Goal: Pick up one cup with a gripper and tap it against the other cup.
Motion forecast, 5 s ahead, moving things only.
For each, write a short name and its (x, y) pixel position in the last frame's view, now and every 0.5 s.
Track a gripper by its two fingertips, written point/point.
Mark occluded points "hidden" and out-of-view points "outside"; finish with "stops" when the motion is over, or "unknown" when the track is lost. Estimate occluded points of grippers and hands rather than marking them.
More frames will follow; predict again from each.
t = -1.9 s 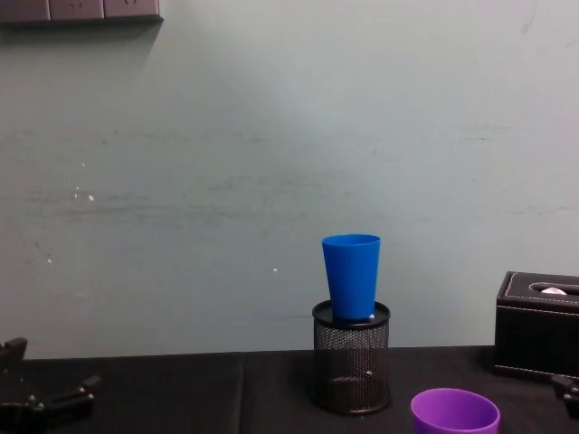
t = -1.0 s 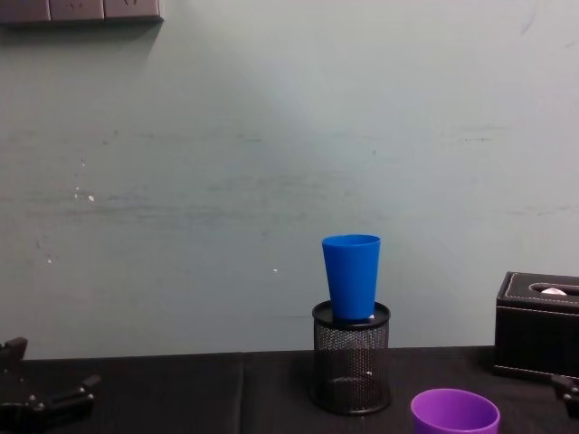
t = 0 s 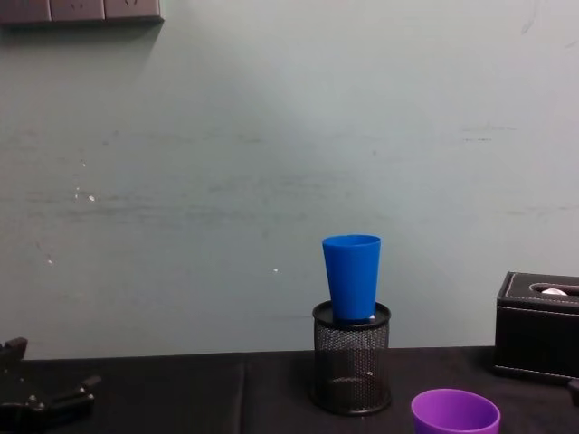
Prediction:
robot's right gripper: (577, 394)/outside (566, 408)/outside outside outside/(575, 406) outside/(536, 406) outside/(507, 409) outside/(489, 403) outside/(481, 404) outside/(475, 403) outside/(470, 403) outside/(467, 404)

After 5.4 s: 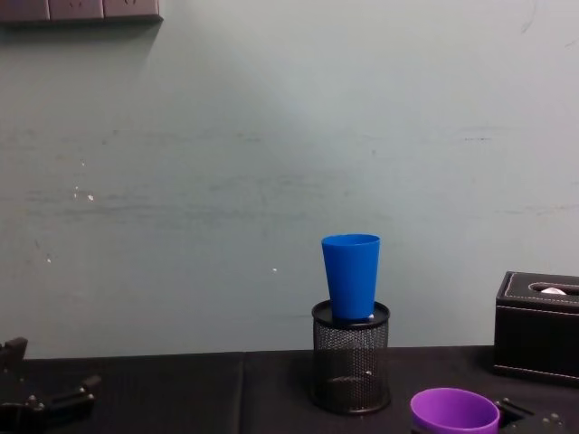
purple plastic cup: (453, 432) (453, 432) (453, 432) (453, 432) (451, 432) (464, 397) (482, 330) (481, 331) (477, 328) (457, 315) (435, 301)
robot's right gripper: outside/(463, 405) outside/(459, 407) outside/(459, 407) outside/(459, 407) (417, 430)/(458, 403) (426, 379)/(469, 357) (446, 303)/(491, 286) (445, 304)/(491, 287) (443, 304)/(488, 287) (424, 288)/(468, 274) (404, 274)/(446, 262)

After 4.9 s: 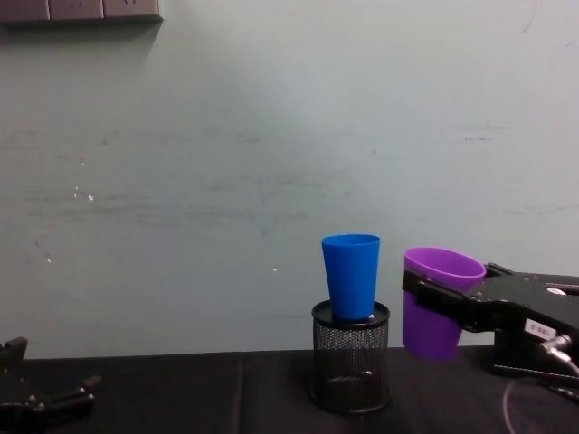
purple plastic cup: (439, 303) (422, 291) (412, 284) (407, 277) (402, 272) (396, 270) (391, 267) (391, 266) (395, 265) (405, 265) (419, 268)
robot's right gripper: (407, 278)/(450, 266) (392, 268)/(433, 256) (383, 262)/(424, 251) (380, 255)/(420, 243) (375, 250)/(414, 239) (369, 248)/(408, 237) (364, 247)/(403, 235) (362, 245)/(400, 234) (366, 241)/(404, 230) (377, 242)/(415, 232) (391, 245)/(430, 233)

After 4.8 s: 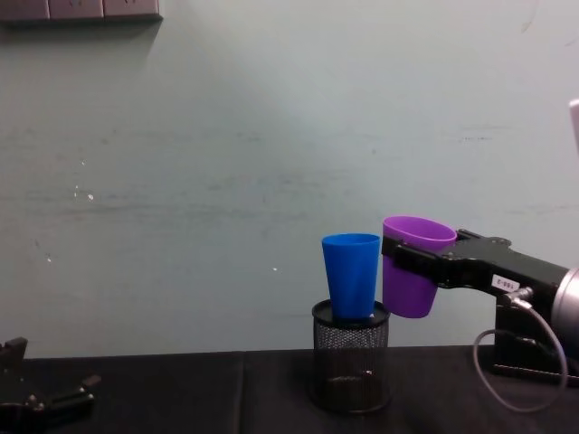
purple plastic cup: (414, 266) (425, 272) (426, 272) (426, 272) (427, 274) (442, 288) (459, 319) (468, 356) (472, 382) (472, 403) (463, 423)
robot's right gripper: (387, 244)/(425, 233) (396, 250)/(435, 238) (397, 250)/(436, 237) (397, 250)/(436, 237) (397, 252)/(437, 239) (410, 262)/(450, 249) (427, 292)/(466, 277) (434, 330)/(473, 312) (438, 355)/(477, 336) (437, 380)/(476, 357) (430, 401)/(468, 377)

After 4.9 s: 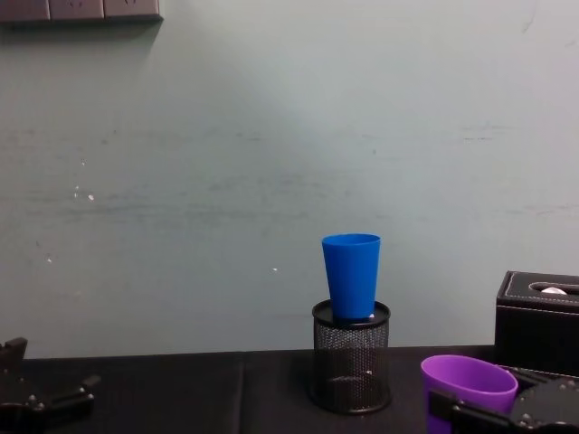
purple plastic cup: (465, 421) (455, 430) (449, 432) (445, 432) stops
robot's right gripper: (432, 399)/(470, 375) (423, 407)/(461, 382) (416, 417)/(454, 391) (413, 425)/(451, 398) (411, 428)/(449, 401) (412, 428)/(449, 402) (411, 428)/(449, 402) (412, 428)/(449, 402) (412, 428)/(449, 402) (408, 432)/(454, 399) outside/(457, 398)

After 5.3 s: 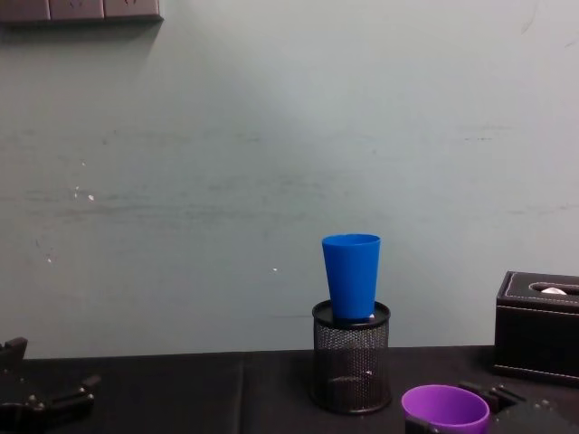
robot's right gripper: (407, 429)/(459, 393) (406, 400)/(458, 365) (406, 375)/(458, 341) (407, 375)/(459, 341) (429, 362)/(483, 334) (458, 350)/(516, 328) (479, 341)/(540, 324) (493, 359)/(556, 343) (491, 385)/(553, 366) (492, 393)/(554, 374) (491, 394)/(553, 375)

